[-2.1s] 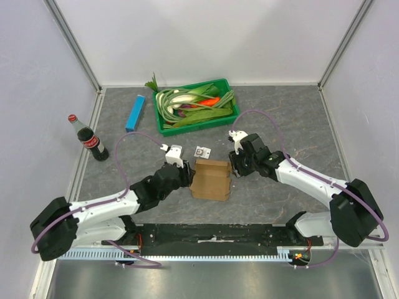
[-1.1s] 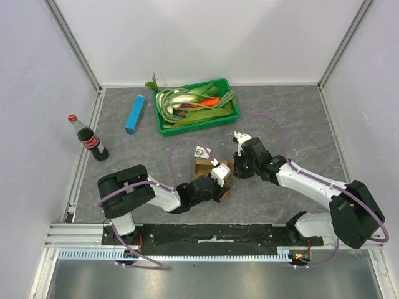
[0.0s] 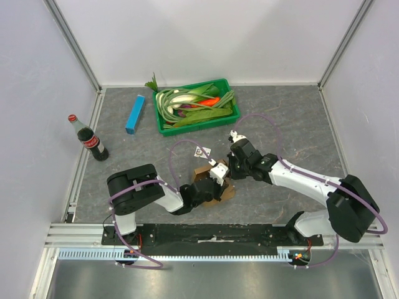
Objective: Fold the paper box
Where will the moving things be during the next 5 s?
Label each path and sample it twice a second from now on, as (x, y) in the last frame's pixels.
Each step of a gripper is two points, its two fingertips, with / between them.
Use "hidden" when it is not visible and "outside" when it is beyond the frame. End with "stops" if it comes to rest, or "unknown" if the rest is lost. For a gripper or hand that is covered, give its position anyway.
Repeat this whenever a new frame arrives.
brown cardboard box: (214, 182) (210, 183) (209, 183) (204, 175) (203, 174) (203, 175) (202, 177) (203, 177) (204, 177) (207, 177) (209, 176)
robot's left gripper: (228, 184)/(228, 184) (222, 185)/(224, 187) (216, 177)/(222, 182) (213, 174)/(222, 180) (211, 173)/(220, 179) (182, 169)/(196, 171) (178, 164)/(186, 165) (182, 163)/(188, 164) (188, 159)/(188, 159) (192, 160)/(192, 160) (194, 160)/(194, 160)

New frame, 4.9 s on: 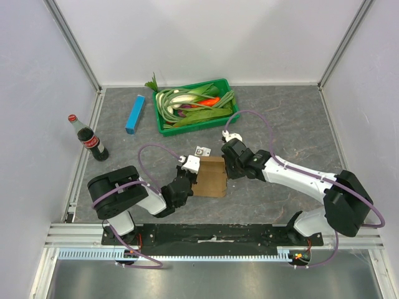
brown cardboard box: (209, 176) (209, 177) (209, 178) (213, 177) (214, 179) (214, 182) (214, 183) (214, 183) (216, 182) stops
robot's left gripper: (194, 160)/(194, 160) (195, 161)/(195, 161) (196, 162)/(196, 162) (197, 163)/(197, 163) (199, 164)/(199, 164) stops
robot's right gripper: (229, 173)/(229, 173) (222, 173)/(222, 173) (222, 171)/(222, 171) (219, 165)/(219, 165) (218, 168)/(218, 168) (220, 172)/(228, 169) (240, 181)/(246, 178) (229, 181)/(236, 177) (228, 172)/(234, 169) (230, 166)/(230, 166) (228, 165)/(230, 164)

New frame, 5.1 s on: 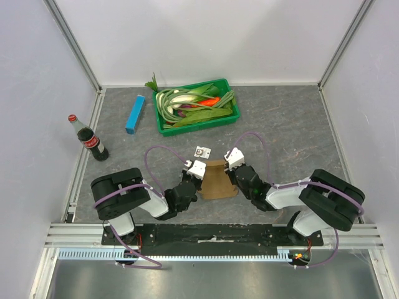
robot's left gripper: (201, 167)/(201, 167) (200, 167)/(200, 167) (201, 166)/(201, 166) (203, 166)/(203, 166) (206, 166)/(206, 166) (201, 166)/(210, 169) (185, 168)/(195, 170) (189, 171)/(199, 174) (202, 173)/(208, 176) (202, 169)/(207, 170) (203, 166)/(206, 167)
robot's right gripper: (228, 166)/(231, 164) (229, 161)/(229, 161) (232, 162)/(232, 162) (225, 169)/(234, 165) (227, 171)/(245, 165) (231, 174)/(248, 169) (226, 171)/(243, 166) (227, 180)/(243, 177) (232, 179)/(241, 176) (237, 171)/(240, 170) (236, 169)/(236, 169)

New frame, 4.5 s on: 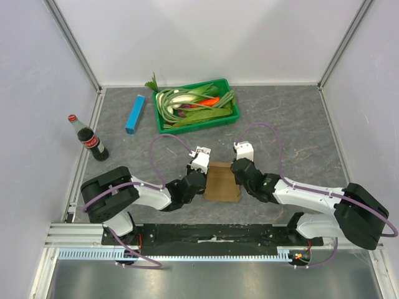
brown cardboard box: (222, 182) (220, 181) (220, 181) (219, 181) (218, 181) (217, 180) (216, 180) (213, 178) stops
robot's left gripper: (202, 168)/(206, 170) (203, 166)/(206, 167) (197, 165)/(204, 167) (198, 166)/(205, 168) (199, 167)/(202, 168) (199, 165)/(202, 166) (199, 168)/(199, 168) (199, 164)/(199, 164) (184, 170)/(198, 171) (179, 169)/(190, 171) (196, 184)/(204, 189)
robot's right gripper: (237, 170)/(239, 170) (236, 169)/(236, 169) (234, 170)/(236, 169) (233, 172)/(236, 171) (233, 170)/(234, 170) (233, 169)/(233, 169) (231, 169)/(231, 169) (229, 170)/(229, 170) (225, 170)/(230, 169) (219, 180)/(237, 174) (228, 191)/(237, 191)

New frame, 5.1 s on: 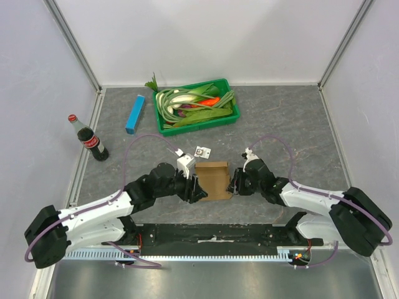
brown cardboard box: (213, 180) (213, 178) (212, 179) (211, 180) (212, 176) (214, 174) (212, 179) (213, 180) (227, 172) (244, 163) (247, 164)
robot's left gripper: (200, 188)/(207, 194) (214, 196)/(221, 208) (220, 193)/(225, 205) (220, 193)/(220, 194) (220, 187)/(220, 187) (215, 155)/(215, 155) (213, 159)/(213, 159) (212, 161)/(212, 161) (200, 162)/(217, 151) (194, 150)/(213, 151) (197, 146)/(214, 150)
robot's right gripper: (227, 189)/(232, 189) (230, 185)/(230, 185) (230, 190)/(230, 190) (230, 189)/(231, 189) (262, 140)/(275, 143) (240, 174)/(254, 168) (218, 187)/(230, 176) (225, 175)/(228, 173) (236, 167)/(236, 167) (259, 165)/(259, 165) (262, 165)/(262, 165)

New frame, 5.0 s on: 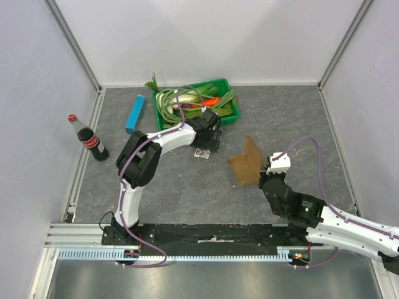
brown cardboard box: (247, 164) (246, 166) (246, 166) (246, 166) (246, 166) (244, 167) (241, 167) (234, 164) (226, 162) (216, 159) (214, 158)
small white packet: (203, 152) (198, 158) (199, 161) (202, 163) (204, 164) (202, 164) (203, 163) (217, 164) (221, 164) (209, 161) (207, 160)
robot's left gripper: (196, 147)/(213, 151) (198, 151)/(205, 152) (211, 155)/(215, 156) (208, 157)/(223, 161) (199, 156)/(214, 161) (201, 158)/(211, 163) (204, 156)/(209, 158) (226, 164)/(237, 168) (194, 144)/(207, 146) (192, 141)/(206, 145) (187, 141)/(198, 142)
robot's right gripper: (262, 165)/(262, 165) (260, 167)/(260, 167) (255, 166)/(255, 166) (257, 166)/(257, 166) (261, 167)/(261, 167) (260, 168)/(260, 168) (255, 168)/(255, 168) (247, 163)/(247, 163) (238, 160)/(238, 160) (226, 159)/(226, 158) (229, 151)/(238, 147)

